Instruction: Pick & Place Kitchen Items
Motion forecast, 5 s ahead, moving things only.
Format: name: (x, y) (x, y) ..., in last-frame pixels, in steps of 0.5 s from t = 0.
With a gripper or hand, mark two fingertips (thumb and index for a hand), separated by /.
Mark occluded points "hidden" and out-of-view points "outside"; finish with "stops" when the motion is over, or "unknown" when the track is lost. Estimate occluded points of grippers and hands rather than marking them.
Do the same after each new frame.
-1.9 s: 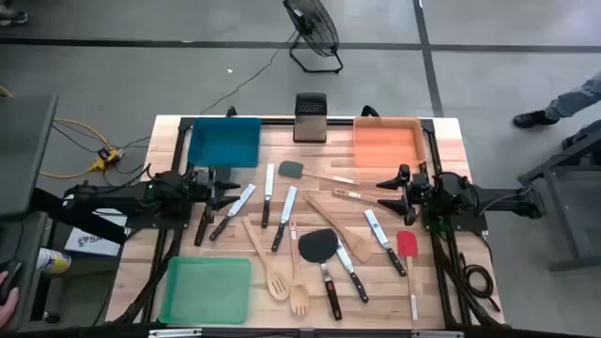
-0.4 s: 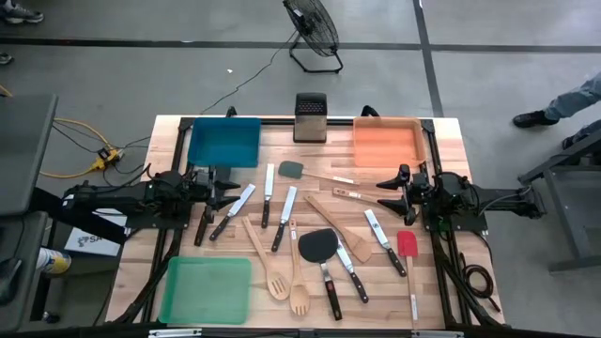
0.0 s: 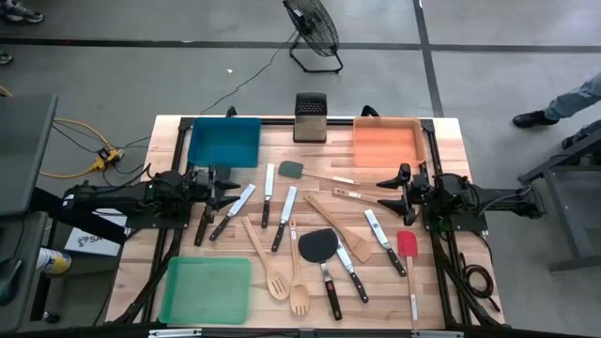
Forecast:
robot's right gripper: (377, 200)/(376, 185) (381, 192)/(378, 181) (382, 172)/(383, 163) (376, 154)/(384, 148) (376, 160)/(385, 158) (396, 198)/(407, 193) (397, 229)/(407, 224) (390, 245)/(400, 240) (385, 253)/(395, 248) stops

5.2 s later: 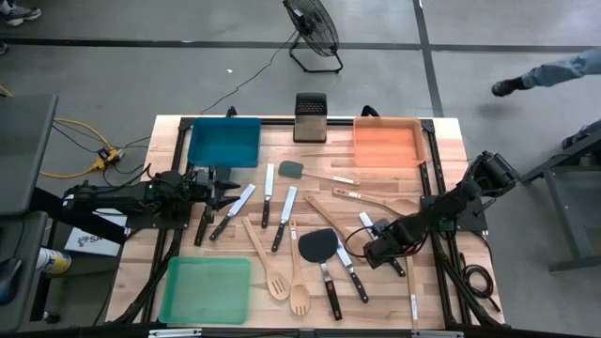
metal icing spatula with black handle: (382, 244) (380, 218) (377, 183) (382, 148) (389, 129) (390, 129) (387, 133) (386, 138) stops
robot's right gripper: (388, 251)/(391, 249) (388, 232)/(391, 230) (380, 195)/(383, 193) (387, 151)/(390, 149) (401, 135)/(404, 133) (395, 138)/(397, 135) (394, 141)/(396, 138) (396, 144)/(398, 140) (395, 145)/(400, 138) (392, 146)/(399, 137) (387, 171)/(392, 158)

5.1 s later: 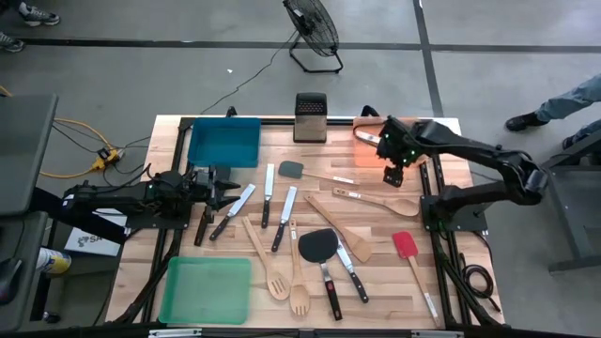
plain wooden spoon: (379, 201) (379, 201) (379, 201) (379, 201) (379, 201) (379, 201) (379, 200) (375, 198) (359, 196) (338, 188) (317, 180)
robot's left gripper: (241, 189)/(241, 200) (241, 189)/(241, 200) (241, 189)/(241, 200) (241, 189)/(241, 200) (241, 189)/(241, 200) (241, 189)/(241, 200) (241, 189)/(241, 200) (241, 189)/(241, 200) (241, 189)/(241, 200) (241, 187)/(240, 198) (237, 177)/(237, 187)
robot's right gripper: (386, 175)/(390, 162) (380, 189)/(383, 175) (375, 204)/(380, 186) (375, 210)/(379, 194) (372, 204)/(375, 191) (373, 207)/(375, 196) (374, 202)/(375, 198) (370, 199)/(370, 196) (352, 196)/(352, 193) (325, 187)/(325, 183) (314, 174)/(314, 170)

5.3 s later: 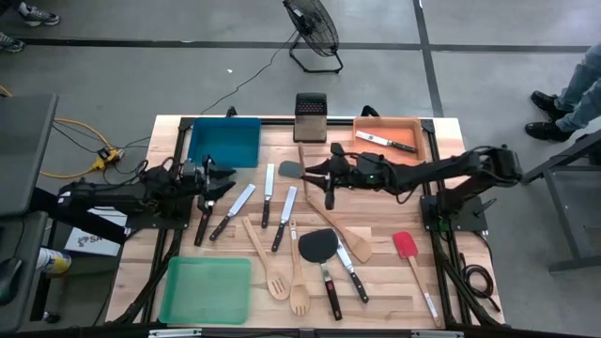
plain wooden spoon: (304, 175) (297, 176) (290, 177) (289, 179) (290, 183) (287, 182) (258, 165) (233, 148) (227, 134) stops
robot's left gripper: (237, 172)/(237, 183) (246, 161)/(248, 180) (279, 159)/(281, 180) (294, 163)/(296, 183) (292, 168)/(293, 174) (289, 163)/(290, 170) (266, 145)/(269, 151) (255, 133)/(258, 139) (245, 125)/(248, 130) (249, 125)/(251, 131) (246, 129)/(246, 134)
robot's right gripper: (301, 175)/(302, 171) (293, 176)/(294, 172) (286, 181)/(287, 176) (287, 182)/(288, 178) (288, 184)/(288, 180) (288, 187)/(290, 174) (291, 188)/(294, 173) (308, 177)/(313, 162) stops

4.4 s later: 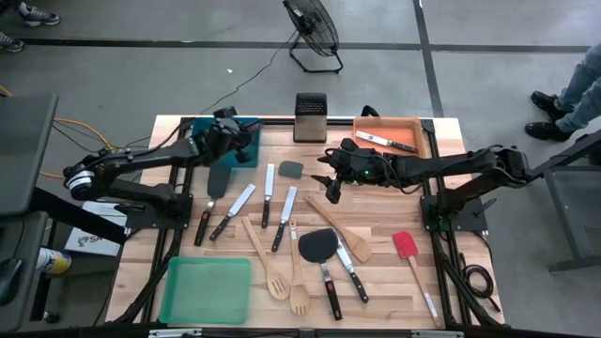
plain wooden spoon: (226, 131) (224, 132) (228, 136) (232, 139) (230, 144) stops
robot's left gripper: (247, 124)/(249, 129) (247, 129)/(248, 134) (245, 130)/(245, 135) (243, 132)/(243, 141) (244, 132)/(245, 140) (253, 137)/(256, 146) (256, 153)/(258, 163) (249, 166)/(251, 175) stops
robot's right gripper: (312, 175)/(317, 160) (312, 175)/(318, 161) (312, 175)/(318, 161) (312, 175)/(318, 161) (313, 176)/(318, 161) (315, 176)/(321, 162) (324, 181)/(329, 167) (343, 190)/(349, 176) (333, 182)/(338, 169) (309, 172)/(314, 159) (302, 170)/(305, 156)

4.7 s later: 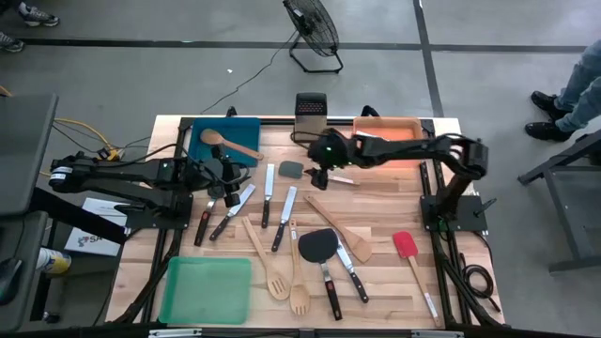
grey-green silicone spatula: (314, 175) (314, 175) (314, 175) (314, 175) (314, 175) (314, 174) (308, 169) (288, 155) (276, 157) (272, 166) (271, 170)
hand (passer-by) on the right: outside outside outside outside outside outside outside (574, 21)/(569, 37) (565, 62)/(559, 76) (542, 55)/(546, 67) (541, 124)/(551, 134)
robot's left gripper: (248, 167)/(251, 176) (248, 167)/(251, 176) (248, 166)/(250, 175) (247, 166)/(250, 175) (247, 166)/(250, 175) (247, 166)/(250, 175) (247, 166)/(250, 175) (258, 165)/(261, 174) (269, 167)/(270, 177) (282, 170)/(283, 184) (283, 170)/(282, 190)
robot's right gripper: (305, 170)/(308, 157) (304, 174)/(306, 161) (308, 176)/(311, 164) (311, 181)/(314, 169) (318, 178)/(319, 176) (315, 179)/(316, 177) (310, 170)/(311, 168) (292, 154)/(293, 151) (278, 161)/(278, 158) (276, 170)/(275, 166) (275, 173)/(275, 170)

